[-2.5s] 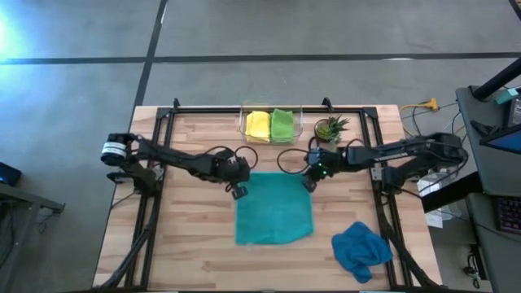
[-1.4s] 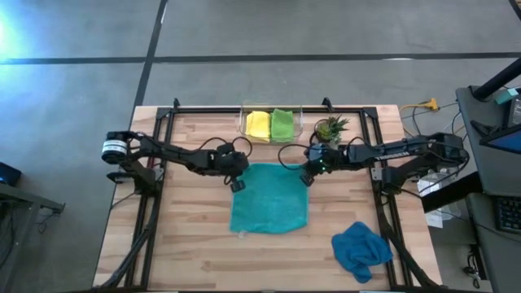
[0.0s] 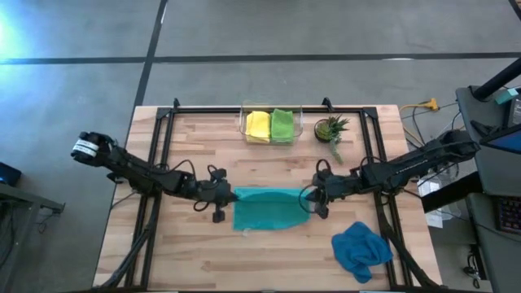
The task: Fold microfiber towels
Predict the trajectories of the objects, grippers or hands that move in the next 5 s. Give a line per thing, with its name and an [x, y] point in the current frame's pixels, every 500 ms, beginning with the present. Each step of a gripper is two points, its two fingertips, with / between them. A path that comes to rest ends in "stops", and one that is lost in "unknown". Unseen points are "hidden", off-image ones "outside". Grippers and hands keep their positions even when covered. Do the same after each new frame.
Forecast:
robot's left gripper: [240, 199]/[240, 199] [237, 209]/[237, 209] [238, 218]/[238, 218] [237, 222]/[237, 222] [236, 223]/[236, 224] [235, 224]/[234, 230] [248, 207]/[248, 213] [246, 204]/[247, 209] [250, 202]/[250, 203] [251, 197]/[251, 197] [241, 206]/[241, 206]
robot's right gripper: [305, 198]/[305, 198] [308, 207]/[308, 207] [309, 209]/[309, 209] [311, 213]/[311, 213] [311, 221]/[311, 220] [309, 228]/[310, 222] [306, 226]/[307, 219] [306, 225]/[308, 220] [304, 222]/[305, 218] [306, 225]/[308, 222] [305, 217]/[307, 214]

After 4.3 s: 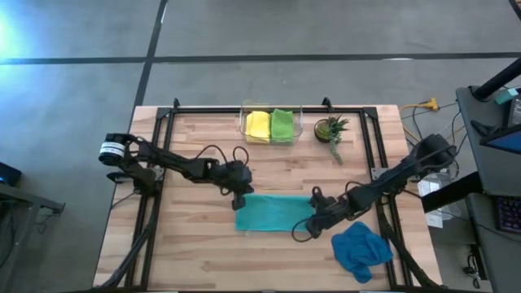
teal microfiber towel: [274, 213] [272, 213] [270, 215] [273, 215] [274, 215] [271, 211] [266, 205] [260, 201] stops
robot's left gripper: [253, 191]/[253, 192] [244, 201]/[244, 202] [238, 221]/[238, 221] [245, 235]/[245, 235] [277, 198]/[277, 198] [283, 184]/[283, 184] [266, 175]/[266, 175] [250, 174]/[250, 174] [243, 191]/[243, 191] [223, 219]/[223, 219] [228, 221]/[228, 221]
robot's right gripper: [306, 223]/[309, 220] [306, 224]/[309, 221] [302, 205]/[305, 201] [296, 196]/[298, 192] [304, 218]/[306, 214] [312, 230]/[315, 227] [311, 228]/[313, 223] [307, 223]/[309, 218] [291, 231]/[291, 225] [279, 239]/[276, 229] [281, 239]/[278, 233]

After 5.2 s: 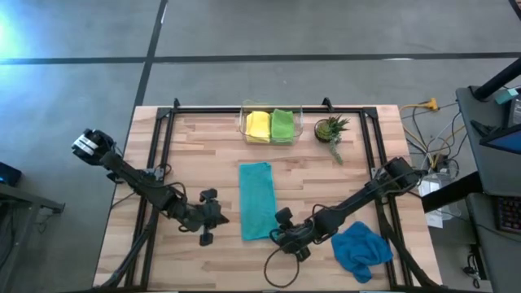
robot's left gripper: [229, 221]/[229, 221] [231, 235]/[231, 235] [238, 243]/[236, 249] [243, 232]/[239, 241] [248, 238]/[243, 246] [247, 234]/[242, 241] [242, 238]/[242, 238] [242, 237]/[242, 237] [241, 246]/[241, 246] [242, 229]/[242, 229] [241, 210]/[241, 210]
robot's right gripper: [280, 239]/[277, 233] [277, 236]/[275, 231] [278, 236]/[277, 234] [277, 235]/[277, 235] [275, 236]/[275, 236] [275, 236]/[275, 236] [275, 237]/[275, 237] [277, 236]/[277, 236] [277, 240]/[277, 240] [274, 222]/[274, 222] [273, 205]/[273, 205]

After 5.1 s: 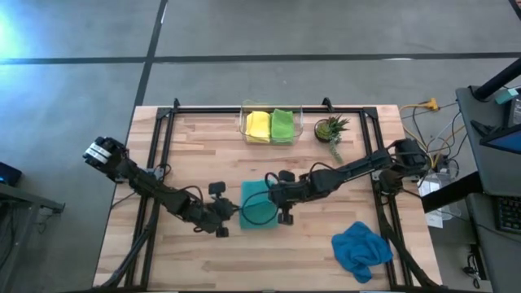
teal microfiber towel: [259, 205] [260, 196] [262, 188] [260, 218] [261, 223] [260, 220] [261, 218] stops
robot's left gripper: [240, 207]/[240, 207] [242, 189]/[242, 189] [243, 213]/[243, 213] [240, 239]/[240, 239] [239, 224]/[239, 224] [239, 210]/[239, 210] [239, 206]/[239, 206] [241, 205]/[241, 205] [251, 210]/[251, 215] [249, 214]/[250, 225] [247, 221]/[246, 233]
robot's right gripper: [272, 201]/[272, 201] [274, 185]/[274, 185] [277, 196]/[277, 196] [283, 232]/[283, 232] [278, 221]/[278, 221] [276, 207]/[276, 207] [279, 204]/[279, 204] [277, 200]/[278, 199] [272, 205]/[274, 199] [275, 215]/[276, 210] [275, 239]/[273, 229]

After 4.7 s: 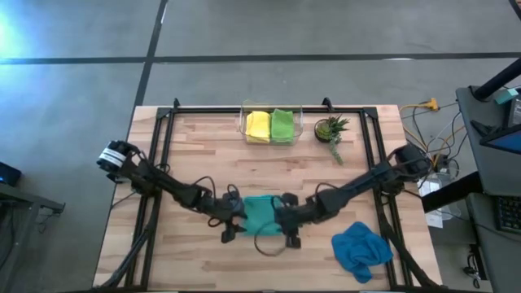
robot's left gripper: [247, 219]/[247, 230] [247, 221]/[246, 233] [249, 220]/[248, 232] [251, 215]/[252, 223] [248, 220]/[249, 224] [252, 218]/[252, 223] [262, 223]/[262, 223] [260, 226]/[260, 226] [253, 221]/[253, 221] [247, 222]/[247, 222] [246, 213]/[246, 213]
robot's right gripper: [276, 228]/[276, 222] [273, 239]/[272, 227] [273, 236]/[271, 228] [273, 234]/[272, 229] [274, 231]/[274, 230] [272, 231]/[272, 231] [271, 230]/[271, 230] [268, 228]/[268, 227] [267, 224]/[267, 223] stops

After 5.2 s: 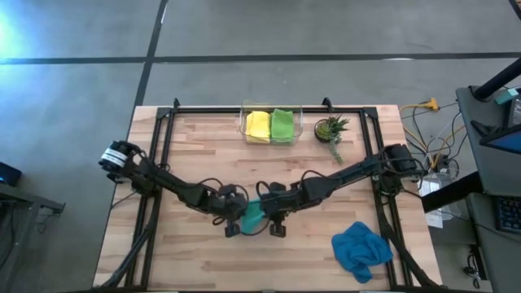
teal microfiber towel: [254, 216] [253, 210] [254, 208] [255, 208] [259, 214] [262, 220] stops
robot's left gripper: [244, 214]/[244, 214] [244, 217]/[244, 217] [245, 215]/[245, 215] [247, 212]/[247, 212] [253, 212]/[253, 212] [252, 214]/[252, 214] [253, 230]/[253, 230] [250, 227]/[250, 227] stops
robot's right gripper: [264, 216]/[264, 216] [264, 206]/[264, 206] [264, 205]/[264, 205] [266, 211]/[266, 211] [268, 232]/[268, 231] [275, 254]/[275, 243] [277, 246]/[277, 234] [278, 249]/[276, 238] [278, 247]/[275, 237] [274, 246]/[272, 236] [276, 243]/[274, 237]

